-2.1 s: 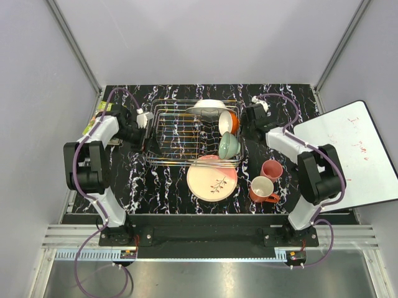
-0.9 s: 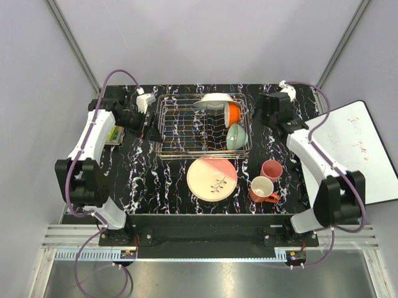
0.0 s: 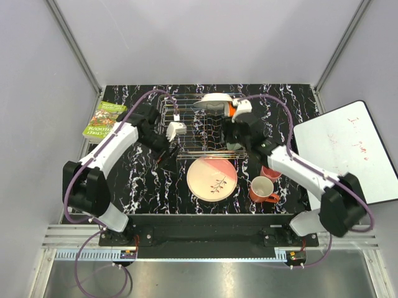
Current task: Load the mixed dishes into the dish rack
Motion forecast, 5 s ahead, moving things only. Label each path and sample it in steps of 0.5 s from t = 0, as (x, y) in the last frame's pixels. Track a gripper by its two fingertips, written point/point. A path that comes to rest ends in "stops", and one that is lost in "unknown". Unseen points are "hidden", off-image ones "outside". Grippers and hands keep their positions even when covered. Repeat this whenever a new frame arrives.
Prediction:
wire dish rack: (203, 127) (203, 127) (203, 127) (203, 127) (203, 127) (203, 126) (203, 123) (203, 119) (203, 117) stops
white plate: (216, 101) (216, 101) (216, 101) (216, 101) (216, 101) (216, 101) (217, 99) (219, 96) (219, 94) stops
orange bowl: (233, 115) hidden hidden (234, 115) (234, 115) (235, 115) (235, 114) (236, 112) (235, 110) (234, 108) (234, 107)
pale green bowl: (236, 137) (236, 137) (236, 137) (236, 137) (236, 137) (236, 136) (236, 135) (235, 133) (234, 130) (234, 128) (234, 127)
robot's left gripper: (170, 159)/(177, 171) (172, 164)/(179, 176) (172, 163)/(179, 175) (171, 163)/(178, 175) (171, 162)/(178, 174) (169, 168)/(176, 180) (170, 164)/(178, 175) (169, 167)/(177, 178) (168, 172)/(175, 184) (171, 177)/(177, 188) (178, 177)/(184, 189)
robot's right gripper: (220, 132)/(232, 130) (218, 121)/(223, 120) (226, 115)/(230, 114) (228, 122)/(237, 122) (228, 146)/(236, 144) (224, 160)/(232, 159) (226, 159)/(234, 157) (230, 152)/(240, 152) (232, 146)/(242, 147) (228, 158)/(241, 159) (225, 168)/(237, 169)

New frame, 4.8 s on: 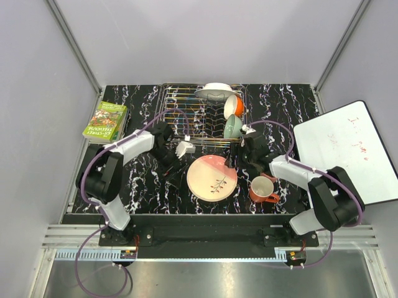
pink and cream plate: (212, 178) (209, 178) (205, 179) (202, 179) stops
robot's left gripper: (174, 176)/(180, 187) (180, 177)/(186, 188) (182, 177)/(190, 185) (176, 175)/(186, 185) (167, 171)/(179, 183) (159, 169)/(173, 178) (158, 169)/(172, 177) (158, 168)/(172, 176) (146, 150)/(162, 152) (143, 162)/(161, 166) (159, 168)/(176, 173)
robot's right gripper: (226, 164)/(238, 164) (225, 169)/(235, 169) (228, 169)/(228, 169) (224, 171)/(224, 171) stops

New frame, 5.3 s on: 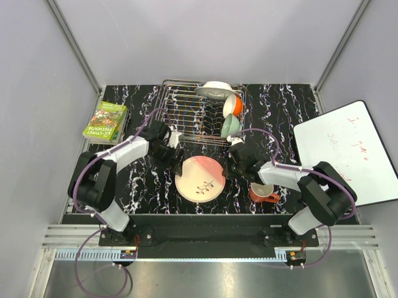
pink and cream plate: (200, 179) (200, 179) (201, 179) (201, 183) (200, 186) (200, 186) (197, 184) (194, 182) (197, 181) (201, 177) (209, 149)
robot's left gripper: (167, 170)/(181, 175) (177, 171)/(186, 174) (181, 172)/(182, 172) (181, 174)/(181, 174) (182, 171)/(182, 171) (184, 167)/(184, 167) (186, 164)/(186, 164) (192, 158)/(192, 158) (194, 157)/(194, 157) (189, 143)/(198, 154) (140, 91)/(157, 96)
robot's right gripper: (224, 174)/(225, 173) (224, 174)/(225, 173) (224, 174)/(226, 174) (215, 175)/(228, 173) (211, 180)/(223, 177) (210, 182)/(220, 178) (212, 181)/(216, 179) (210, 185)/(212, 184) (207, 180)/(208, 180) (209, 175)/(210, 175) (218, 152)/(220, 150)

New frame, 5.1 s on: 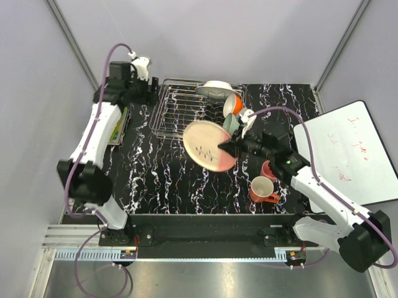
wire dish rack: (198, 112) (198, 112) (199, 113) (202, 118) (202, 123) (202, 127) (200, 134) (201, 138) stops
pink and cream plate: (210, 146) (212, 113) (213, 106) (213, 108) (214, 117) (212, 120) (210, 121) (208, 126) (211, 126) (212, 131) (212, 135)
white plate: (217, 89) (217, 89) (216, 90) (214, 93) (213, 97) (212, 102) (213, 109) (213, 112) stops
orange bowl: (233, 106) hidden hidden (233, 108) (233, 110) hidden (233, 126) (233, 127) (233, 127) hidden hidden
pale green bowl: (231, 125) hidden (232, 127) (235, 129) (236, 132) (235, 138) (234, 147) (236, 151) stops
robot's left gripper: (142, 95)/(158, 99) (144, 102)/(158, 104) (150, 127)/(160, 129) (153, 135)/(163, 139) (152, 142)/(161, 147) (152, 145)/(157, 149) (149, 151)/(154, 156) (144, 148)/(157, 160) (141, 128)/(157, 138) stops
robot's right gripper: (219, 145)/(220, 143) (221, 113)/(223, 110) (219, 105)/(221, 103) (219, 108)/(220, 105) (220, 114)/(220, 112) (216, 117)/(217, 114) (214, 118)/(214, 115) (213, 124)/(213, 122) (218, 125)/(218, 122) (220, 129)/(220, 127) (215, 133)/(215, 130)

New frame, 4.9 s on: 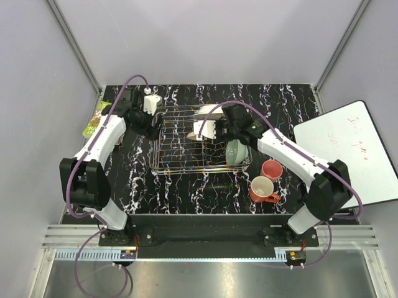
pink cup: (271, 170) (271, 170) (271, 170) (271, 170) (271, 170) (271, 170) (270, 171) (269, 171) (269, 156) (237, 126) (204, 108)
robot's left gripper: (142, 129)/(158, 138) (142, 129)/(158, 137) (141, 129)/(157, 137) (142, 129)/(157, 137) (141, 126)/(157, 135) (141, 120)/(157, 129) (141, 121)/(157, 129) (142, 121)/(158, 129) (142, 119)/(160, 128) (152, 105)/(166, 113) (159, 107)/(163, 111)
robot's right gripper: (216, 133)/(216, 130) (213, 134)/(213, 131) (213, 133)/(213, 130) (216, 148)/(220, 128) (231, 125)/(248, 109) (259, 144)/(279, 149) (259, 158)/(271, 162) (256, 164)/(266, 168) (265, 157)/(265, 157) (241, 114)/(241, 114) (199, 101)/(199, 101)

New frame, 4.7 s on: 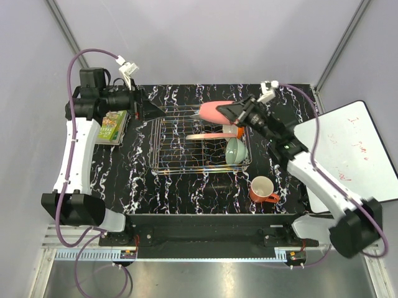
pink cup: (217, 112) (196, 105) (184, 104) (176, 105) (172, 103) (171, 101) (170, 102) (169, 103) (164, 106) (159, 115) (168, 129)
robot's left gripper: (157, 106)/(166, 113) (160, 109)/(163, 112) (161, 109)/(166, 112) (164, 109)/(172, 110) (167, 107)/(174, 108) (167, 106)/(173, 107) (166, 105)/(173, 106) (167, 105)/(172, 105) (158, 107)/(166, 108) (146, 114)/(157, 116) (158, 127)/(170, 132)
robot's right gripper: (218, 107)/(218, 107) (196, 97)/(196, 97) (190, 98)/(190, 98) (180, 99)/(180, 99) (175, 96)/(175, 96) (175, 94)/(175, 94) (174, 95)/(174, 95) (173, 96)/(173, 96) (187, 97)/(181, 111) (205, 82)/(201, 91) (218, 90)/(226, 86)

